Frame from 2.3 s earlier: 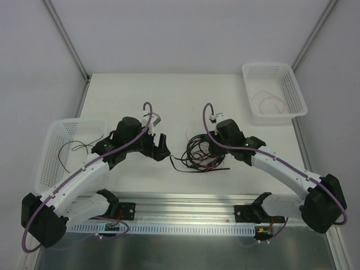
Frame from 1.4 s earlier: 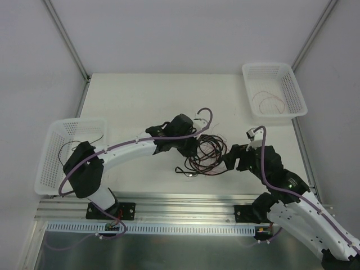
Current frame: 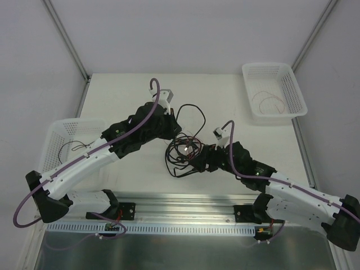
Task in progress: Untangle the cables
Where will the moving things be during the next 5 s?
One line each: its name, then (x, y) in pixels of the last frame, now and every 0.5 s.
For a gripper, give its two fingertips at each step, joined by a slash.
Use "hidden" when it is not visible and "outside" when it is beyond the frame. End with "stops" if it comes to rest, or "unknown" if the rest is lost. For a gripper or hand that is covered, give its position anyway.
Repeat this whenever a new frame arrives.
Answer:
flat black cable: (183, 160) (184, 160) (185, 160) (195, 154) (201, 150) (201, 152) (200, 153) (198, 155) (196, 154) (193, 146) (181, 125)
black USB cable: (186, 141) (184, 142) (183, 143) (183, 151) (183, 156) (184, 157) stops
thin red wire: (190, 150) (190, 151) (190, 152) (199, 155) (207, 163) (210, 173) (214, 183) (214, 184) (214, 184) (212, 182) (208, 178)
thin red wire: (186, 146) (186, 146) (187, 147) (189, 150) stops
robot's left gripper: (180, 128)/(181, 128) (181, 130)/(181, 130) (177, 133)/(178, 133) (163, 148)/(163, 148) (160, 157)/(161, 157) (154, 148)/(173, 148) (171, 144)/(186, 155) (185, 141)/(196, 161) (195, 148)/(202, 164) (195, 144)/(196, 144) (192, 119)/(193, 119)
robot's right gripper: (189, 161)/(199, 158) (184, 165)/(192, 164) (188, 164)/(188, 164) (206, 148)/(206, 148) (259, 120)/(259, 120) (235, 127)/(235, 127) (210, 133)/(210, 133) (195, 136)/(195, 136) (190, 132)/(190, 132) (196, 128)/(196, 128) (218, 137)/(237, 129)

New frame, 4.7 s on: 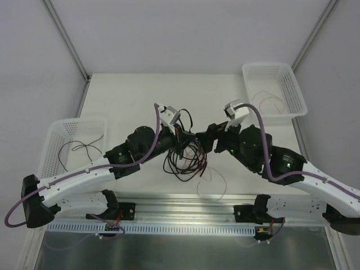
flat black cable: (190, 141) (173, 111) (114, 142) (85, 158) (86, 159) (86, 161) stops
black USB cable: (184, 159) (184, 159) (184, 159) (184, 159) (184, 159) (184, 159) (184, 159) (184, 159) (181, 157) (175, 153) (169, 148)
coiled black cable: (187, 155) (187, 155) (187, 155) (187, 155) (187, 155) (187, 155) (187, 155) (187, 155) (186, 154) (183, 151) (177, 147)
thin red wire: (209, 179) (207, 177) (207, 177) (207, 177) (207, 177) (207, 177) (207, 177) (207, 177) (207, 174) (206, 168) (265, 118)
thin red wire: (189, 152) (189, 152) (189, 152) (189, 152) (189, 152) (189, 152) (189, 152) (189, 152) (189, 151) (188, 149) (182, 145)
robot's left gripper: (195, 135)/(196, 135) (174, 98)/(174, 98) (98, 93)/(99, 93) (66, 133)/(67, 132) (67, 157)/(81, 141) (96, 128)/(115, 119) (157, 145)/(174, 152) (165, 147)/(177, 151) (170, 146)/(172, 146) (154, 140)/(155, 140) (144, 136)/(145, 136)
robot's right gripper: (198, 133)/(213, 126) (228, 145)/(247, 137) (230, 160)/(249, 154) (231, 164)/(249, 158) (233, 168)/(251, 161) (214, 175)/(232, 167) (203, 177)/(218, 172) (203, 167)/(213, 169) (203, 171)/(205, 172) (222, 143)/(222, 143) (279, 104)/(279, 104)

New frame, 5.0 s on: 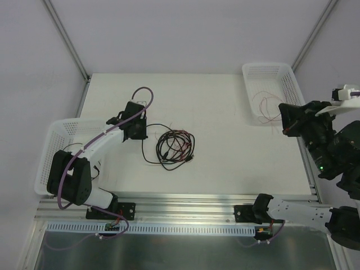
black USB cable: (168, 147) (169, 148) (171, 149) (172, 150) (173, 151) (173, 151) (173, 151) (173, 151) (173, 151) (174, 151) (177, 151)
coiled black cable: (177, 147) (177, 147) (177, 147) (177, 147) (177, 147) (177, 147) (177, 147) (177, 147) (177, 147) (181, 146) (195, 148)
thin red wire: (270, 114) (238, 155) (256, 113) (271, 94) (269, 98) stops
thin red wire: (182, 145) (182, 145) (182, 145) (182, 145) (182, 145) (182, 145) (182, 145) (182, 145) (184, 145) (196, 145) (219, 147)
robot's left gripper: (144, 136)/(145, 136) (141, 137)/(150, 137) (137, 133)/(156, 134) (143, 132)/(161, 134) (146, 129)/(163, 132) (149, 128)/(165, 133) (160, 132)/(170, 140) (170, 142)/(177, 150) (175, 148)/(176, 149) (164, 134)/(164, 135) (148, 137)/(149, 137)
robot's right gripper: (281, 103)/(281, 103) (259, 115)/(259, 115) (267, 75)/(267, 75) (298, 41)/(298, 41) (271, 80)/(287, 85) (226, 93)/(243, 95) (191, 146)/(205, 144) (188, 138)/(199, 140) (193, 146)/(195, 147) (218, 144)/(218, 144) (248, 134)/(248, 134)

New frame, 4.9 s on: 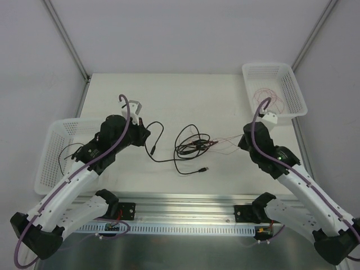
black USB cable: (177, 150) (176, 156) (169, 151) (164, 149) (176, 144) (187, 145) (188, 155) (194, 162) (192, 166) stops
coiled black cable: (194, 146) (196, 155) (183, 155) (178, 154) (205, 148) (228, 148) (225, 154) (223, 156) stops
thin red wire: (217, 143) (223, 159) (212, 162) (208, 163) (228, 160) (247, 161) (246, 165) (245, 167) stops
robot's left gripper: (149, 131)/(149, 132) (151, 130)/(151, 130) (158, 121)/(159, 121) (156, 127)/(157, 127) (131, 132)/(132, 132) (141, 132)/(142, 132) (135, 152)/(147, 151) (152, 156)/(167, 162) (161, 147)/(178, 150) (188, 136)/(200, 142) (198, 146)/(201, 147)
robot's right gripper: (244, 136)/(244, 136) (238, 148)/(246, 149) (198, 146)/(211, 145) (175, 154)/(181, 154) (228, 127)/(228, 128) (242, 134)/(242, 134) (224, 154)/(225, 154) (214, 154)/(228, 152) (223, 158)/(236, 158) (221, 160)/(238, 160) (220, 162)/(236, 162)

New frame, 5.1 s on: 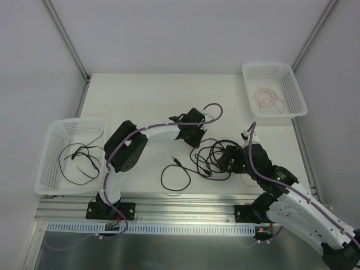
black USB cable: (192, 167) (189, 157) (188, 157) (187, 157) (186, 158) (186, 153) (190, 152) (189, 153) (189, 153) (194, 156) (194, 150)
coiled black cable: (223, 157) (207, 146) (204, 150) (204, 150) (203, 150) (222, 145) (243, 128) (247, 130) (232, 157) (232, 161) (232, 160)
thin red wire: (244, 168) (217, 150) (214, 157) (214, 159) (213, 159) (226, 154) (232, 145) (226, 151) (223, 163) (224, 165) (220, 161)
robot's left gripper: (198, 146)/(198, 146) (180, 124)/(181, 124) (171, 124)/(172, 125) (168, 126)/(168, 127) (163, 128)/(164, 128) (133, 125)/(134, 125) (128, 143)/(129, 143) (134, 158)/(135, 158) (135, 154)/(146, 153) (169, 136)/(186, 143) (204, 141)/(214, 148)
robot's right gripper: (218, 161)/(234, 161) (213, 165)/(228, 168) (210, 145)/(223, 147) (199, 142)/(211, 144) (197, 139)/(205, 142) (227, 136)/(227, 136) (260, 123)/(260, 123) (262, 105)/(262, 105) (240, 145)/(241, 145) (237, 151)/(237, 152) (232, 153)/(232, 153)

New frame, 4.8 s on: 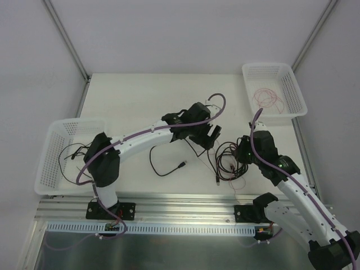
black USB cable: (194, 156) (193, 139) (187, 130) (175, 133) (168, 142) (169, 147) (167, 149) (160, 148) (151, 136) (134, 116) (123, 102)
thin red wire: (224, 165) (213, 152) (205, 145) (198, 147) (196, 153) (198, 159) (199, 158) (203, 156) (212, 158) (210, 162) (208, 164)
robot's left gripper: (199, 136)/(213, 146) (203, 134)/(203, 134) (158, 81)/(159, 81) (155, 92)/(156, 92) (169, 112)/(170, 112) (175, 116)/(176, 116) (172, 119)/(173, 119) (152, 115)/(153, 115) (145, 104)/(146, 104) (130, 76)/(131, 76) (76, 67)/(77, 67)
robot's right gripper: (234, 153)/(234, 153) (233, 156)/(233, 156) (237, 162)/(238, 162) (234, 164)/(238, 165) (212, 149)/(224, 144) (177, 151)/(184, 143) (173, 147)/(173, 147) (203, 150)/(203, 150) (237, 155)/(237, 155) (227, 164)/(245, 162) (227, 165)/(246, 163)

